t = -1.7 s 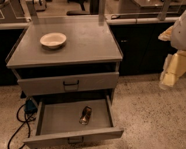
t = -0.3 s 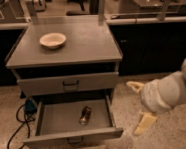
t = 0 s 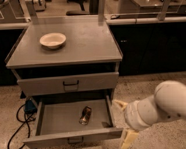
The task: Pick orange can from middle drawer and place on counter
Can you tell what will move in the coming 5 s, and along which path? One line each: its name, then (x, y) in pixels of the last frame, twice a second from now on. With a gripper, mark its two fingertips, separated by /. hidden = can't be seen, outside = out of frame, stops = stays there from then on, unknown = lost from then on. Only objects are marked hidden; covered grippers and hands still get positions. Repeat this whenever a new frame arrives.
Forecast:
robot gripper with yellow fingers: (114, 101)/(122, 148) (113, 104)/(121, 148) (110, 108)/(119, 148) (105, 107)/(113, 144) (102, 103)/(108, 140) (100, 97)/(103, 131) (98, 94)/(99, 126) (95, 93)/(95, 123) (89, 94)/(91, 123) (88, 94)/(90, 123) (85, 95)/(87, 123)

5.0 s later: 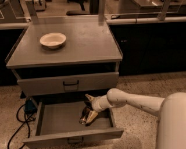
orange can: (85, 116) (85, 116) (85, 116) (86, 115) (86, 115) (88, 112) (91, 110) (94, 110) (88, 117) (78, 124) (68, 125)
robot gripper with yellow fingers: (85, 95)/(87, 123) (84, 97)/(86, 125) (82, 102)/(83, 129) (81, 104)/(82, 128) (79, 107)/(81, 126) (80, 110)/(81, 120) (83, 110)/(83, 116) (87, 108)/(87, 112) (91, 107)/(91, 109) (92, 105)/(93, 107) (92, 105)/(93, 107)

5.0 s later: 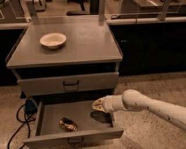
robot gripper with yellow fingers: (92, 105)/(93, 107) (89, 102)/(90, 114) (86, 98)/(86, 121) (84, 96)/(84, 125) (83, 97)/(83, 126) (83, 96)/(84, 126) (84, 95)/(85, 125) (79, 99)/(81, 127) (76, 102)/(78, 129) (75, 104)/(78, 131) (73, 105)/(77, 132)

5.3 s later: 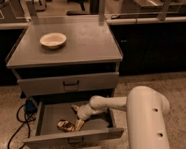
orange can: (66, 126) (65, 126) (65, 126) (62, 130) (61, 131) (61, 131) (61, 131) (60, 131) stops
grey drawer with black handle: (74, 121) (74, 121) (74, 122) (75, 126) (75, 128) stops
robot gripper with yellow fingers: (72, 106)/(75, 132) (71, 106)/(74, 133) (69, 107)/(72, 135) (66, 110)/(70, 138) (64, 112)/(69, 139) (62, 112)/(70, 139) (61, 112)/(70, 138) (59, 114)/(70, 139) (58, 115)/(70, 139) (58, 116)/(70, 139) (58, 118)/(67, 139)

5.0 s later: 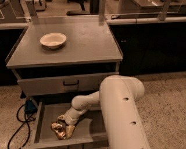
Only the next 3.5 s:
orange can: (59, 130) (54, 129) (52, 131) (51, 134) (56, 129) (60, 123) hidden hidden
robot gripper with yellow fingers: (58, 118)/(67, 139) (59, 125)/(63, 134) (60, 128)/(62, 131) (59, 129)/(61, 130) (59, 123)/(60, 124) (60, 115)/(62, 117) (63, 110)/(65, 112) (63, 110)/(65, 112)

